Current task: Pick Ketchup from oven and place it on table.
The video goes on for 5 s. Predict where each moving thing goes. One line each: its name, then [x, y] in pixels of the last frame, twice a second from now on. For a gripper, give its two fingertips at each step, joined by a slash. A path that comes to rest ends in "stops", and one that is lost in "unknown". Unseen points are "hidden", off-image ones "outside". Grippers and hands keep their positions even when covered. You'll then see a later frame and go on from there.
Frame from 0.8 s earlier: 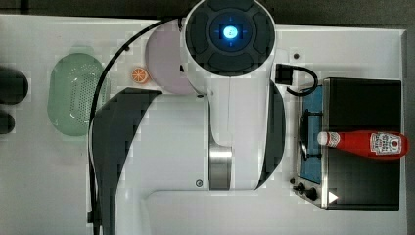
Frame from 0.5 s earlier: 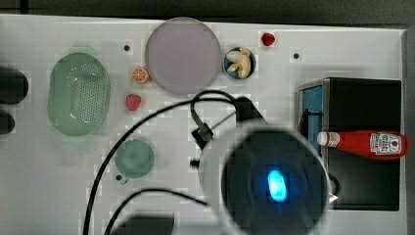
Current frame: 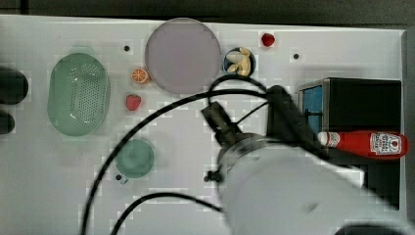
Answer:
red ketchup bottle: [366, 143] hidden [366, 143] [366, 143] [361, 141] [353, 139] [349, 136] hidden hidden hidden hidden
gripper: [253, 168]/[224, 122] [309, 156]/[298, 115] [386, 171]/[390, 135] [395, 170]/[400, 136] [387, 162]/[390, 129] [371, 149]/[373, 124] [372, 152]/[371, 124] [294, 102]/[282, 72] [225, 124]/[209, 108] [230, 139]/[217, 123] [227, 134]/[211, 114]

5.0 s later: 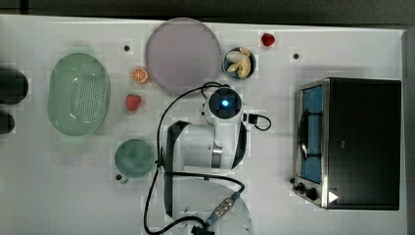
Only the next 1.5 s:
gripper: [229, 135]/[212, 115] [226, 101]/[204, 74] [236, 85]/[205, 47] [246, 135]/[220, 95]

